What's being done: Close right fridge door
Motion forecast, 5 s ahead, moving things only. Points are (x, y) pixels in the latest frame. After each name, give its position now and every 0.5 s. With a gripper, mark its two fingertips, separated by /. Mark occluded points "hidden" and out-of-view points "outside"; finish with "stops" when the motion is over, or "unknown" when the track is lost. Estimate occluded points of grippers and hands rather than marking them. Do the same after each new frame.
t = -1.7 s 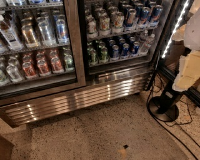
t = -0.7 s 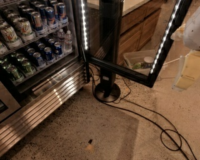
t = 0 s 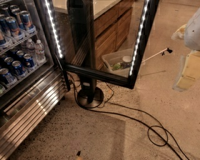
glass fridge door with steel frame: (102, 38) (104, 42) (105, 46) (106, 48) stops
robot gripper: (176, 89)/(173, 37) (176, 89)/(173, 37) (176, 89)/(173, 37) (176, 89)/(174, 37) (187, 97)/(187, 45) outside outside outside outside outside outside

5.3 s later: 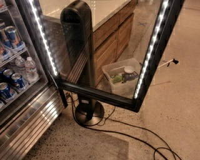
robot gripper: outside outside (198, 62)/(198, 58) (188, 55)/(188, 52) (178, 49)/(178, 46) (171, 51)/(172, 47) (165, 52)/(165, 48) (160, 53)/(160, 49) (159, 54)/(160, 49) (159, 55)/(160, 51) (155, 56)/(155, 53)

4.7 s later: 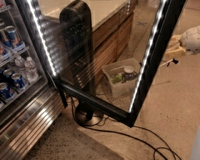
glass fridge door with steel frame: (107, 52) (107, 52) (106, 53) (104, 55) (108, 56) (114, 56) (120, 56) (111, 55) (102, 53) (95, 53) (94, 53)
robot gripper: (159, 54)/(159, 50) (153, 57)/(153, 54) (142, 58)/(142, 55) (128, 58)/(128, 54) (117, 56)/(116, 53) (107, 54)/(105, 51) (97, 52)/(94, 49) (96, 54)/(94, 50) (95, 55)/(94, 51) (93, 56)/(93, 52) (91, 56)/(90, 52)

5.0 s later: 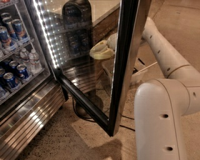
glass fridge door with steel frame: (94, 53) (91, 54) (88, 55) (87, 56) (85, 56) (84, 57) (85, 56) (85, 56) (85, 56) (52, 62) (41, 64)
robot gripper: (91, 56)/(90, 52) (87, 54)/(87, 50) (84, 52)/(84, 48) (83, 52)/(83, 48) (82, 52)/(81, 48) (81, 52)/(80, 48) (81, 52)/(81, 48) (81, 52)/(81, 48) (81, 52)/(80, 48) (82, 54)/(82, 50) (78, 55)/(77, 52)

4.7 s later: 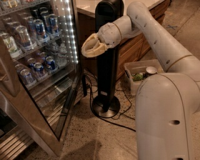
glass fridge door with steel frame: (41, 64) (41, 63) (40, 63) (42, 62) (46, 59) (51, 56) (53, 55) (53, 55) (53, 55) (56, 54) (58, 54)
robot gripper: (83, 54)/(82, 50) (75, 56)/(74, 52) (67, 57)/(66, 54) (61, 59)/(61, 55) (61, 59)/(60, 56) (61, 60)/(60, 56) (60, 58)/(59, 55) (59, 56)/(58, 53) (57, 54)/(57, 50) (58, 55)/(58, 51) (58, 56)/(58, 52)

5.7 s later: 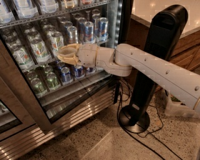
glass fridge door with steel frame: (60, 53) (60, 53) (60, 54) (60, 54) (69, 54) (82, 53) (87, 52) (87, 52) (87, 53) stops
robot gripper: (57, 56)/(57, 53) (57, 56)/(57, 53) (56, 59)/(56, 55) (54, 62)/(54, 58) (54, 62)/(54, 59) (54, 62)/(54, 59) (53, 62)/(53, 58) (53, 62)/(53, 58) (59, 67)/(59, 63) (67, 74)/(68, 71) (76, 82)/(77, 78)

